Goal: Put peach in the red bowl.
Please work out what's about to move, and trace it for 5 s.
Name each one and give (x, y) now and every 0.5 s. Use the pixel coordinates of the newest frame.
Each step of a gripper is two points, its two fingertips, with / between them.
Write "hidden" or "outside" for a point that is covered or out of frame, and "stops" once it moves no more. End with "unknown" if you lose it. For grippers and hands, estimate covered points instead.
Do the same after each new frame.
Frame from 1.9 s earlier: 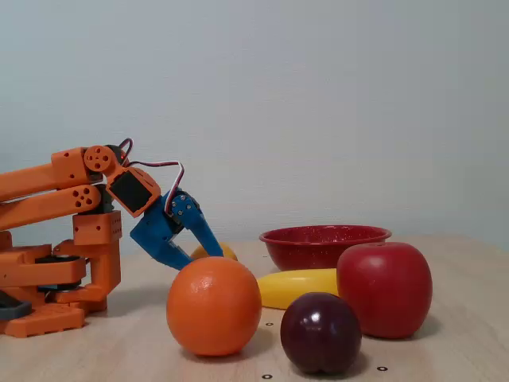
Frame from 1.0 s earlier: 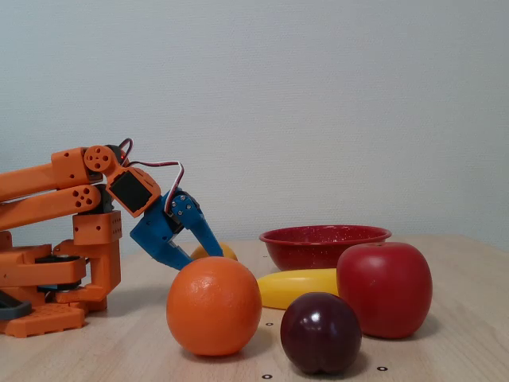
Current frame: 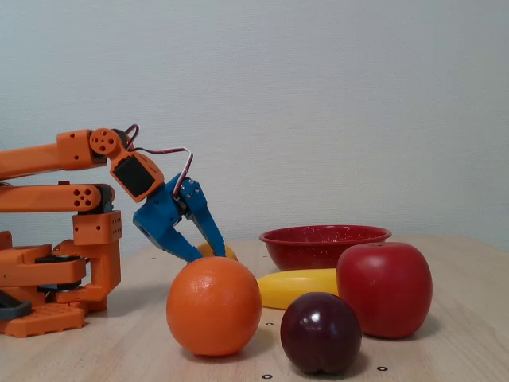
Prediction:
gripper: (220, 278)/(220, 278) (225, 257)/(225, 257) (209, 252)/(210, 252) (197, 244)/(223, 233) (193, 228)/(221, 223) (185, 242)/(209, 241) (186, 245)/(206, 245) (184, 248)/(201, 250) (190, 257)/(206, 260) (189, 263)/(205, 268) (199, 269)/(212, 272)

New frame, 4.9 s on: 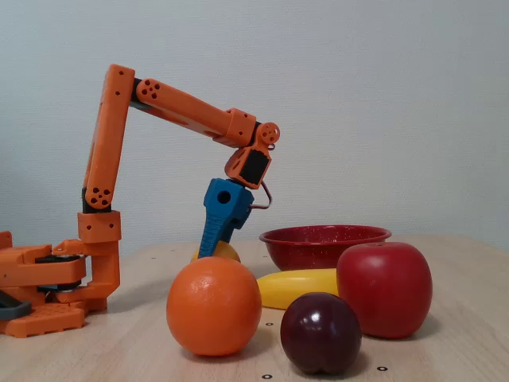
yellow-orange peach: (216, 266) (216, 267) (216, 267) (218, 266) (221, 262) (220, 247) (216, 229) (243, 204) (270, 196) (297, 198) (312, 217)
gripper: (198, 268)/(211, 272) (199, 272)/(210, 276) (199, 275)/(209, 278) (198, 277)/(207, 278) (203, 273)/(214, 274) (202, 256)/(214, 257) (197, 240)/(214, 240) (228, 218)/(245, 215) (253, 192)/(272, 186) (301, 204)/(318, 187) (297, 231)/(320, 214)

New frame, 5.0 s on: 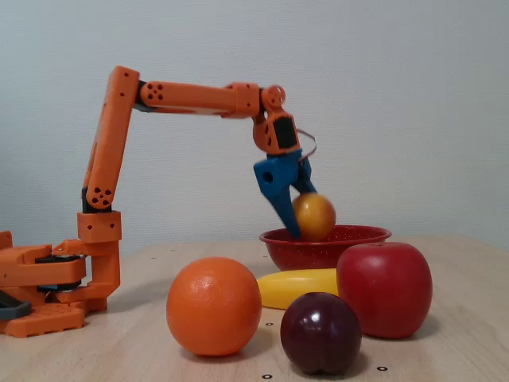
yellow-orange peach: (312, 217) (318, 224) (324, 230) (332, 240) (339, 248) stops
gripper: (297, 231)/(320, 214) (303, 255)/(328, 240) (306, 262)/(329, 247) (308, 252)/(330, 236) (307, 253)/(328, 238) (305, 228)/(313, 222) (300, 182)/(300, 182) (269, 167)/(269, 167) (226, 182)/(226, 182) (201, 211)/(201, 211) (193, 263)/(193, 263)

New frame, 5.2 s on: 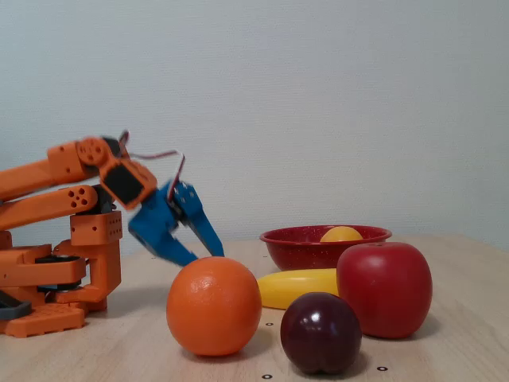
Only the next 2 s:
gripper: (219, 279)/(219, 279) (232, 296)/(232, 296) stops

